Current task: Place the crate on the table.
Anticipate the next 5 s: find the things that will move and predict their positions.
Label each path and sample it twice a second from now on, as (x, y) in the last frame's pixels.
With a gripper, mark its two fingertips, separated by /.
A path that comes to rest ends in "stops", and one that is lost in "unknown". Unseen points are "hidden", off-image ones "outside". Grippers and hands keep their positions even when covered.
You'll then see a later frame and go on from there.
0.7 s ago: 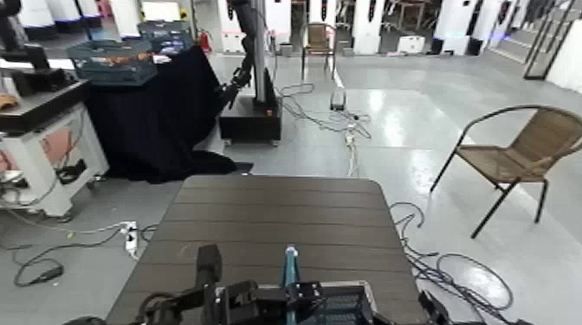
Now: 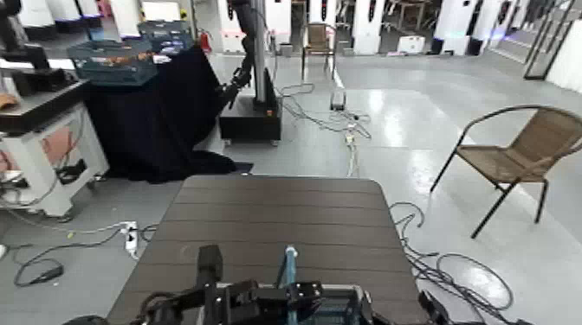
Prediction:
blue crate with handle: (285, 323) (291, 315) (297, 307) (294, 299) (290, 290) (285, 281) stops
left gripper: (320, 290)/(317, 298) (323, 273)/(320, 281) (325, 256)/(322, 264) (321, 244)/(318, 252) (316, 233)/(312, 241) (310, 222)/(307, 230) (306, 220)/(303, 229) (301, 215)/(300, 235) (287, 211)/(285, 243) (267, 208)/(255, 238) (246, 205)/(221, 231)

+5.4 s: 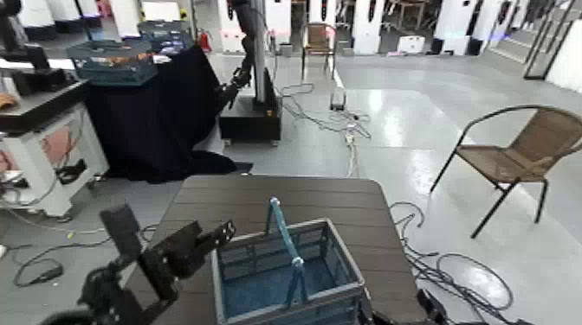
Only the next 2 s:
left gripper: (233, 226)/(195, 229) (211, 270)/(160, 266) (204, 291)/(146, 288) stops

